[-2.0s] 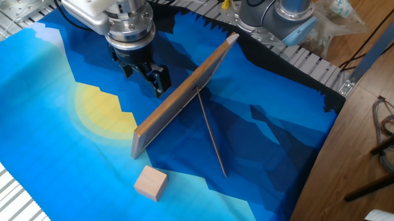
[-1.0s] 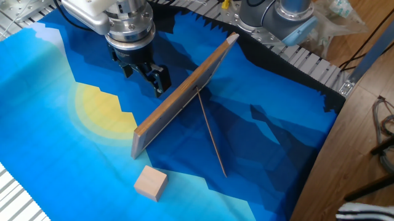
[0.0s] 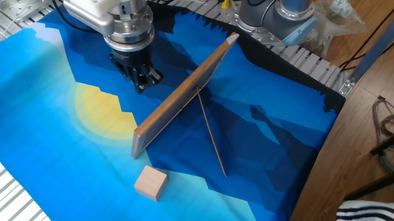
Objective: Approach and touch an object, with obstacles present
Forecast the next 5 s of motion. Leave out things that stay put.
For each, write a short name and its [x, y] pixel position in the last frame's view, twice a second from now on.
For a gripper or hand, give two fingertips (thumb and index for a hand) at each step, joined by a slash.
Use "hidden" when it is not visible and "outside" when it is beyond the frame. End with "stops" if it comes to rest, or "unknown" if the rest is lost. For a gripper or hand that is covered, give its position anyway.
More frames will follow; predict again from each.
gripper: [141, 89]/[141, 88] [140, 88]/[140, 88] [141, 87]/[141, 87] [144, 85]/[144, 85] [140, 88]/[140, 87] [138, 94]/[138, 94] [155, 75]/[154, 75] [183, 86]/[183, 86] [196, 126]/[196, 126] [190, 160]/[190, 160] [189, 163]/[188, 163]

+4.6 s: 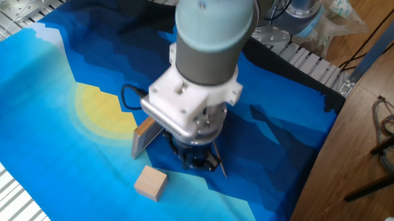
gripper: [190, 163]/[189, 163] [189, 162]/[189, 162] [197, 167]/[197, 167] [189, 190]/[189, 190] [179, 200]/[179, 199] [172, 201]/[172, 201] [166, 197]/[165, 196] [158, 190]/[158, 190] [157, 189]/[157, 188] [164, 184]/[164, 184] [173, 166]/[173, 166]

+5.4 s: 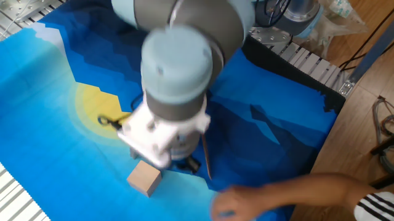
wooden picture frame: [181, 93] [181, 93] [181, 93] [169, 92] [153, 91] [150, 94] [171, 104] [176, 101] [183, 97] [196, 96] [220, 100]
hand on the right: [219, 220]/[212, 215] [200, 211]/[195, 204] [201, 179]/[193, 163] [197, 159]/[194, 146] [192, 134]/[196, 126] [188, 121]/[197, 116] [188, 127]/[197, 121] [197, 124]/[205, 117] [215, 127]/[224, 121] [244, 141]/[253, 138] [260, 162]/[266, 157]
gripper: [175, 149]/[174, 149] [178, 141]/[178, 141] [171, 144]/[171, 144] [167, 122]/[167, 121] [153, 95]/[152, 94] [166, 99]/[166, 99] [172, 111]/[172, 111] [152, 88]/[152, 88] [131, 72]/[131, 71] [125, 73]/[125, 73] [129, 84]/[128, 84]

